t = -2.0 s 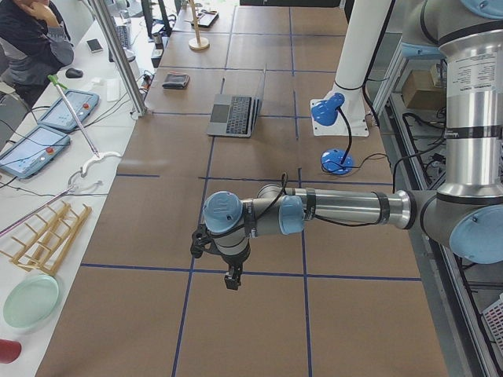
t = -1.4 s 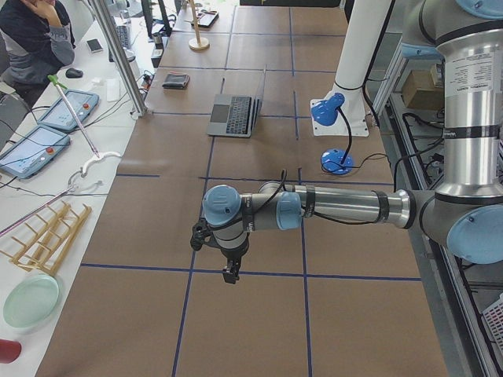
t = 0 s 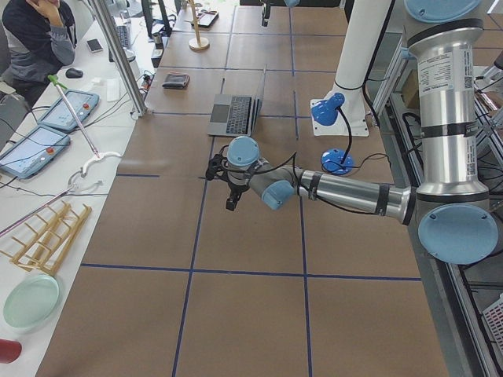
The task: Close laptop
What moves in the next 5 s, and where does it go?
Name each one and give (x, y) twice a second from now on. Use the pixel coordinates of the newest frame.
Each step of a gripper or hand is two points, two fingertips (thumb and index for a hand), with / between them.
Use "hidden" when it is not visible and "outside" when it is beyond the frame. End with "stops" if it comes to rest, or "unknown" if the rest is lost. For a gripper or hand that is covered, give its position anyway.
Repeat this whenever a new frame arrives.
robot's left gripper: (233, 206)/(243, 185) (253, 181)/(260, 160) (268, 149)/(272, 129) (278, 129)/(281, 111) (277, 113)/(278, 111) (274, 111)/(274, 110) (266, 112)/(266, 112) (256, 111)/(256, 111) (248, 110)/(248, 110) (240, 111)/(240, 111) (234, 114)/(234, 114)
robot's right gripper: (266, 28)/(264, 27) (273, 42)/(272, 43) (284, 58)/(282, 59) (288, 67)/(287, 70) (285, 71)/(285, 71) (281, 73)/(281, 73) (271, 75)/(271, 75) (264, 73)/(264, 73) (256, 72)/(256, 72) (249, 73)/(249, 73) (240, 79)/(240, 79)

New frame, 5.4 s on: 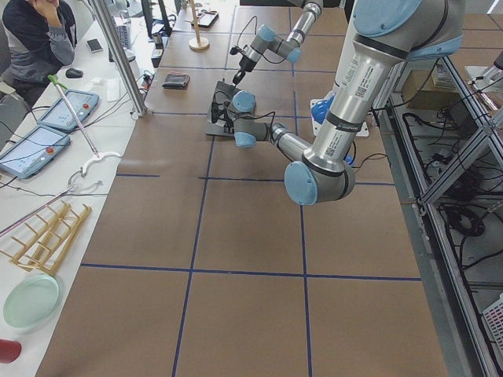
bystander's hand: (39, 3)/(28, 0) (37, 5)/(27, 4) (35, 7)/(25, 7) (33, 9)/(23, 11) (33, 16)/(24, 15) (34, 23)/(25, 20) (24, 10)/(18, 10) (42, 28)/(40, 31) (65, 51)/(67, 56) stops
robot's left gripper: (227, 126)/(227, 125) (222, 132)/(222, 132) (220, 136)/(219, 123) (222, 153)/(223, 134) (215, 182)/(221, 163) (201, 222)/(212, 200) (222, 266)/(230, 239) (231, 275)/(238, 247) (237, 280)/(244, 252) (241, 282)/(247, 254) (241, 282)/(247, 254)
robot's right gripper: (232, 90)/(232, 90) (230, 96)/(230, 96) (231, 84)/(236, 80) (238, 69)/(241, 61) (241, 50)/(241, 42) (246, 28)/(243, 21) (258, 13)/(255, 7) (263, 11)/(261, 6) stops

